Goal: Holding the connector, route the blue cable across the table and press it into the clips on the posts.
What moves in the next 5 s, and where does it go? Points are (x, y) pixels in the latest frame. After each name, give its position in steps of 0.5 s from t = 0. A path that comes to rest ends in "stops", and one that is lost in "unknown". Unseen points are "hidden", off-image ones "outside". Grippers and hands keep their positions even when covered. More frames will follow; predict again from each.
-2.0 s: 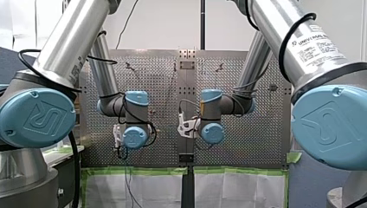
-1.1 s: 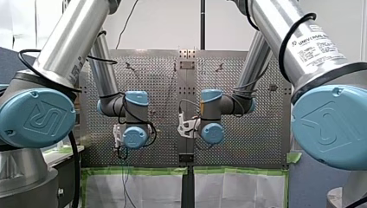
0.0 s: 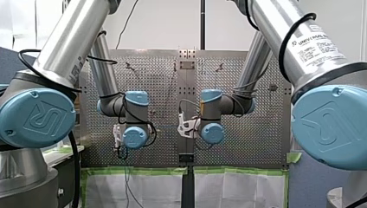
blue cable: (128, 170) (130, 170) (130, 170) (129, 170) (129, 170) (130, 170) (130, 170) (130, 170) (129, 169) (127, 164) (124, 155)
robot's left gripper: (149, 126) (149, 126) (149, 126) (149, 126) (149, 126) (150, 125) (150, 125) (149, 124) (149, 125) (148, 117) (144, 104)
robot's right gripper: (196, 124) (196, 124) (196, 124) (196, 124) (196, 124) (195, 127) (196, 147) (196, 149) (197, 149) (196, 136) (186, 111)

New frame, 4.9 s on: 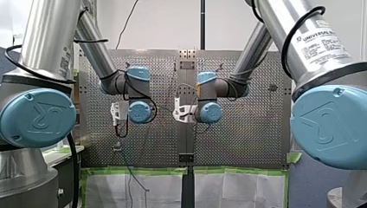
blue cable: (124, 157) (123, 147) (126, 140) (115, 134) (114, 132) (115, 130) (113, 132) (111, 133) stops
robot's left gripper: (144, 105) (142, 93) (140, 85) (131, 74) (122, 66) (121, 62) (118, 67) (113, 65) (115, 64) (116, 67) (117, 70)
robot's right gripper: (188, 116) (181, 91) (173, 85) (170, 74) (164, 71) (162, 66) (160, 67) (158, 69) (159, 67) (160, 63) (163, 63)

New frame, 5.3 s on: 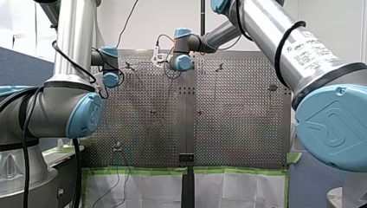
blue cable: (114, 136) (114, 136) (114, 134) (115, 133) (116, 132) (117, 132) (117, 132) (118, 132) (117, 133) (118, 134) (123, 135)
robot's left gripper: (116, 70) (117, 75) (114, 76) (117, 77) (122, 68) (131, 60) (137, 63) (138, 65) (137, 74) (137, 74) (135, 81)
robot's right gripper: (163, 63) (162, 65) (163, 71) (162, 73) (162, 74) (162, 75) (163, 75) (163, 75) (164, 75) (164, 77) (166, 86)

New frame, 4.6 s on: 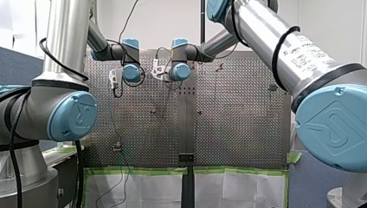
blue cable: (118, 134) (124, 136) (122, 139) (119, 141) (115, 142) (111, 139) (110, 136) (111, 135) (112, 134) (114, 132) (116, 129)
robot's left gripper: (137, 75) (135, 83) (134, 97) (137, 112) (138, 110) (140, 112) (141, 109) (139, 110) (139, 112) (144, 111) (150, 108)
robot's right gripper: (164, 78) (167, 89) (171, 101) (171, 107) (172, 114) (174, 112) (180, 111) (182, 111) (182, 111) (184, 111) (185, 112)

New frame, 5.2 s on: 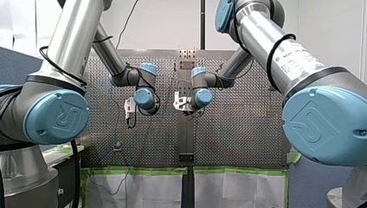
blue cable: (116, 129) (115, 128) (115, 127) (116, 126) (115, 126) (114, 123) (112, 118) (110, 113) (112, 109) (113, 107) (114, 105)
robot's left gripper: (154, 107) (161, 114) (164, 110) (168, 116) (170, 116) (169, 112) (165, 101) (164, 88) (162, 74) (162, 60) (164, 70)
robot's right gripper: (185, 111) (186, 108) (186, 110) (186, 110) (186, 110) (186, 105) (188, 88) (189, 78) (189, 64) stops

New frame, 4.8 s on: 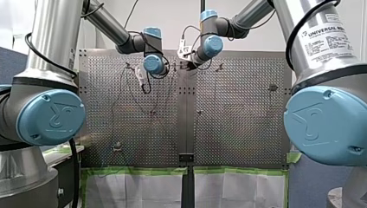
blue cable: (114, 106) (114, 105) (114, 102) (116, 98) (118, 95) (120, 96) (121, 97) stops
robot's left gripper: (164, 68) (163, 69) (164, 65) (163, 68) (163, 70) (163, 72) (168, 70) (171, 58) (181, 57) (188, 62) (187, 55)
robot's right gripper: (188, 66) (191, 65) (192, 65) (197, 68) (201, 69) (205, 69) (207, 68) (209, 65) stops

